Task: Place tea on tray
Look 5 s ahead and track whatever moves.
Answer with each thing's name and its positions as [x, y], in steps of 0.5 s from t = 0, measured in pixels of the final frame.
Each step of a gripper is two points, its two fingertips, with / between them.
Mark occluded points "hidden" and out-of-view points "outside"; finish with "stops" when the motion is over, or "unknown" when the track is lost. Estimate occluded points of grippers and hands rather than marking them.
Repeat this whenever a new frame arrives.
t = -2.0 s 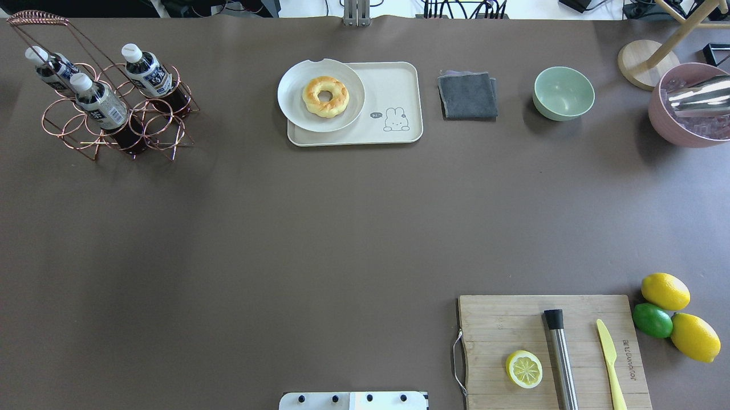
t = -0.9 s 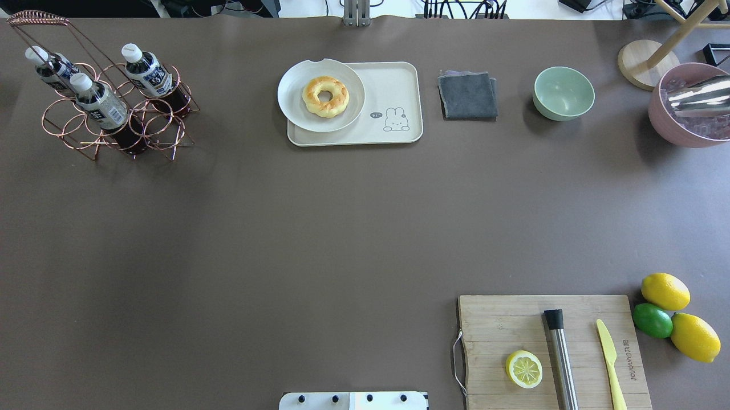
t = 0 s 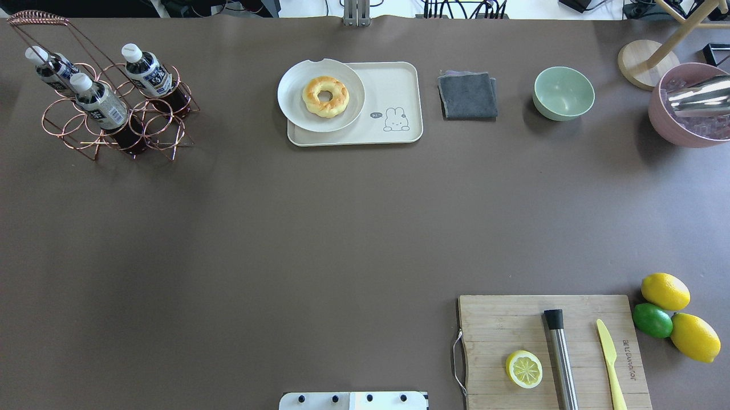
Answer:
robot's left gripper: outside outside outside outside outside outside outside outside/[32, 90] [23, 103]/[74, 108] [51, 101]/[101, 108] [54, 93]/[101, 103]

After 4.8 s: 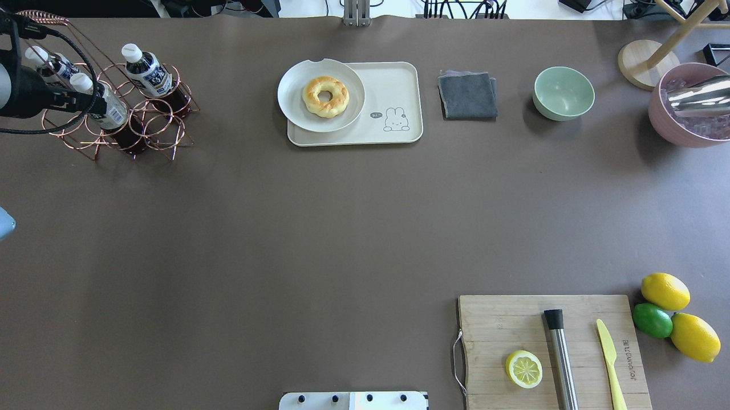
tea bottle with white cap: [111, 115] [111, 115] [111, 115] [111, 115] [111, 115] [111, 115] [111, 115] [111, 115] [111, 115] [108, 112] [98, 102]
robot's left gripper: [55, 99]/[104, 107] [52, 84]/[99, 94] [56, 77]/[100, 87] [54, 73]/[91, 81] [56, 72]/[92, 79] [62, 72]/[98, 79] [68, 78]/[102, 85] [68, 80]/[100, 87] [70, 81]/[95, 86] [72, 77]/[89, 81] [47, 56]/[64, 58]

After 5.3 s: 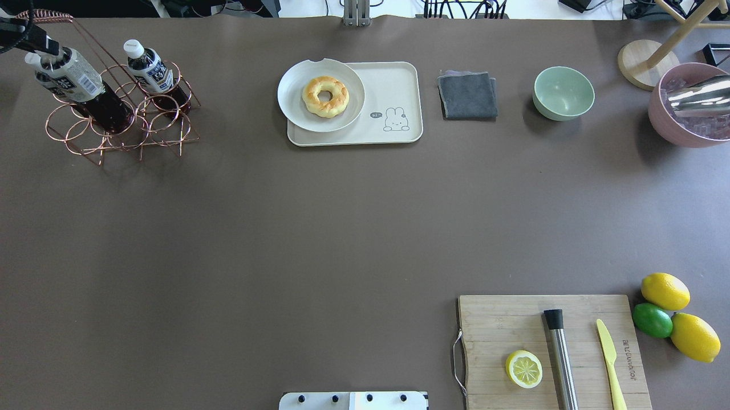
tea bottle with white cap: [86, 89] [61, 57] [161, 83] [264, 114] [308, 141] [335, 168] [357, 196] hidden hidden hidden hidden
robot's left gripper: [30, 37]/[48, 38] outside [106, 35]/[126, 34] [235, 72]/[257, 71] [304, 127]/[325, 126] [338, 166]/[358, 167] [343, 174]/[363, 175] [341, 177]/[361, 177] [340, 178]/[359, 178] [342, 179]/[361, 179] [335, 179]/[375, 180]

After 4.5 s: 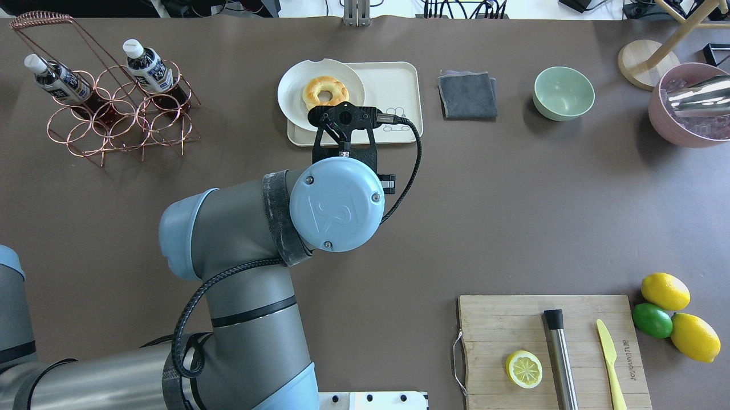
robot's left gripper: [343, 179]/[361, 179] [334, 179]/[375, 180] [333, 164]/[387, 166] [261, 100]/[316, 105] [102, 16]/[162, 26] outside outside outside outside outside outside
robot's right gripper: outside outside outside outside outside [673, 72]/[717, 72] [580, 89]/[627, 88] [478, 126]/[532, 131] [404, 143]/[463, 150] [354, 153]/[413, 156] [322, 151]/[379, 152]

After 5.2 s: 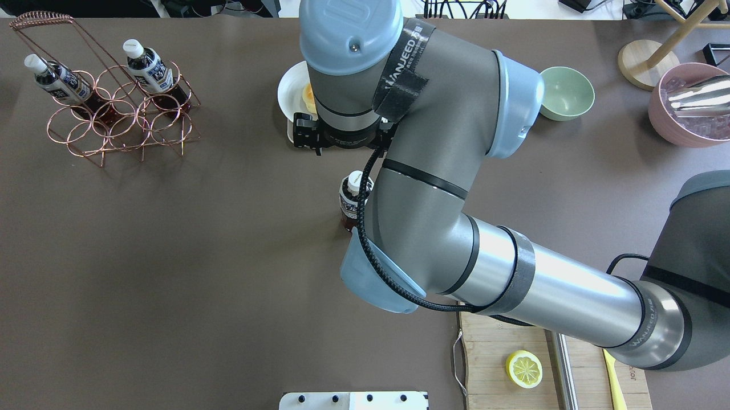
tea bottle with white cap: [358, 203] [358, 203] [358, 203] [358, 203] [358, 203] [358, 203] [358, 203] [360, 197] [376, 132] [389, 79] [397, 56]
robot's right gripper: [317, 153]/[373, 153] [319, 154]/[373, 154] [324, 170]/[376, 170] [331, 175]/[379, 175] [339, 177]/[373, 178] [343, 181]/[369, 181] [344, 181]/[368, 182] [345, 170]/[364, 171] [355, 114]/[376, 116] [386, 36]/[406, 37] [388, 13]/[405, 15]

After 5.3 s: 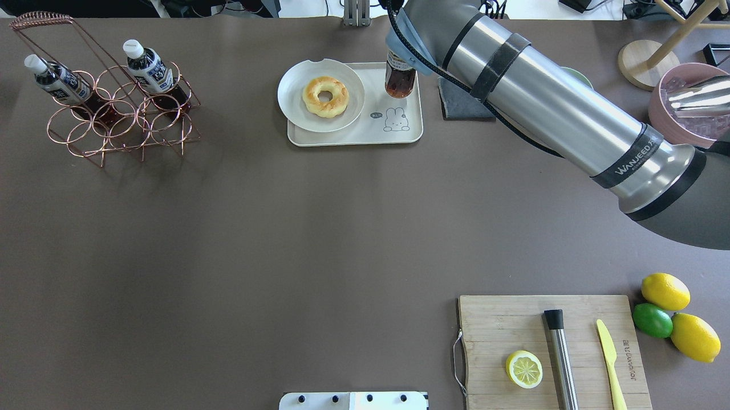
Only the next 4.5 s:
tea bottle with white cap: [403, 57] [402, 70] [397, 74] stops
robot's right gripper: [397, 22]/[413, 24] [397, 38]/[413, 40] [391, 42]/[407, 44] [389, 46]/[407, 48] [379, 19]/[425, 25] [397, 6]/[449, 11] [521, 39]/[580, 34] [728, 100]/outside outside outside

